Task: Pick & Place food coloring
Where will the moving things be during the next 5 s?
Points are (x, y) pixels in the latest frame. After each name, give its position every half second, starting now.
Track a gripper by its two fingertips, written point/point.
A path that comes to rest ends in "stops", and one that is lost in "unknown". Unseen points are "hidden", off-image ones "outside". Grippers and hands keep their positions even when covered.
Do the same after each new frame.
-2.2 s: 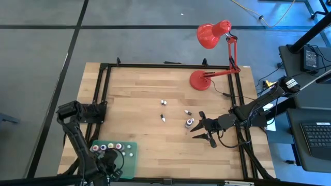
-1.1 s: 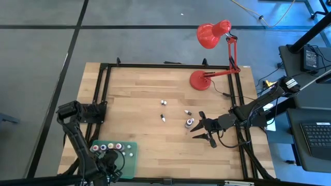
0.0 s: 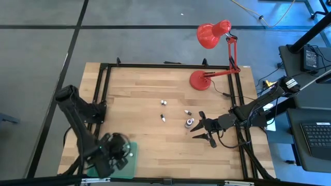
robot's left gripper: (124, 148)/(127, 151) (147, 115)/(149, 118) (160, 101)/(162, 104) (159, 102)/(160, 105) (162, 100)/(162, 103) (163, 101)/(163, 104) (163, 101)/(163, 103) (163, 100)/(163, 104) (162, 101)/(162, 105) (162, 102)/(162, 105) (160, 103)/(160, 105)

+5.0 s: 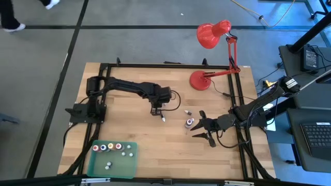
robot's left gripper: (160, 103)/(160, 105) (155, 126)/(154, 128) (136, 158)/(136, 161) (115, 165)/(116, 168) (104, 164)/(105, 166) (109, 161)/(110, 163) (118, 162)/(119, 165) (118, 163)/(119, 166) (118, 162)/(120, 166) (116, 163)/(117, 167) (130, 150)/(130, 154)

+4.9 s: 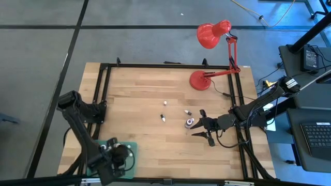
robot's left gripper: (125, 155)/(126, 158) (146, 127)/(146, 131) (165, 107)/(165, 111) (168, 96)/(169, 103) (167, 97)/(168, 103) (166, 100)/(167, 105) (165, 102)/(165, 104) (166, 106)/(166, 107) (161, 128)/(161, 130) (141, 158)/(141, 160) (125, 166)/(126, 167)

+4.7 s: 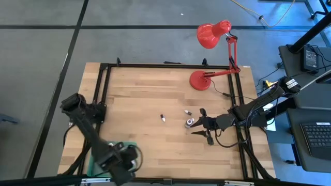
robot's left gripper: (132, 162)/(133, 164) (125, 166)/(126, 168) (127, 168)/(128, 169) (128, 167)/(129, 169) (128, 167)/(129, 170) (127, 167)/(129, 170) (128, 167)/(129, 169) (126, 166)/(129, 171) (125, 166)/(128, 171) (128, 151)/(131, 157) (149, 122)/(150, 128)
robot's right gripper: (191, 133)/(190, 127) (189, 128)/(189, 122) (188, 123)/(188, 118) stops

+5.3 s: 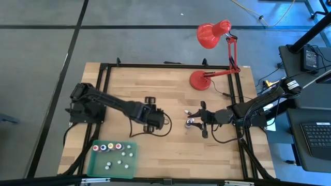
small dark bottle with white tip: hidden hidden (163, 118) hidden hidden hidden hidden (169, 130) (168, 131) stops
robot's left gripper: (155, 110)/(155, 116) (170, 112)/(167, 117) (166, 112)/(163, 116) (164, 113)/(161, 117) (164, 117)/(161, 121) (165, 117)/(162, 121) (164, 123)/(163, 124) (169, 132)/(168, 134) (168, 134)/(167, 136) (164, 131)/(164, 134) (168, 130)/(167, 132)
robot's right gripper: (188, 124)/(188, 118) (189, 125)/(189, 120) (189, 125)/(189, 120) (190, 125)/(189, 120) (190, 125)/(189, 120) (190, 125)/(189, 120) (190, 125)/(190, 120) (192, 129)/(191, 124) (191, 130)/(191, 125) (181, 133)/(180, 127) (171, 132)/(171, 126)

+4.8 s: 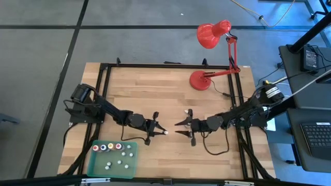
small dark bottle with white tip: (165, 133) (166, 131) (167, 131) (167, 130) (167, 130) (167, 130) (167, 129) (169, 128) (171, 129) stops
robot's left gripper: (167, 132)/(166, 134) (168, 130)/(168, 132) (169, 130)/(168, 132) (169, 129)/(169, 132) (169, 129)/(169, 132) (169, 130)/(168, 133) (169, 127)/(168, 133) (166, 118)/(166, 124) stops
robot's right gripper: (175, 132)/(175, 126) (170, 132)/(169, 126) (170, 134)/(169, 125) (169, 136)/(168, 125) (166, 134)/(165, 128) (166, 132)/(166, 130) (166, 132)/(166, 129) (168, 129)/(168, 126) (169, 130)/(169, 128) (170, 132)/(171, 130) (171, 132)/(172, 129)

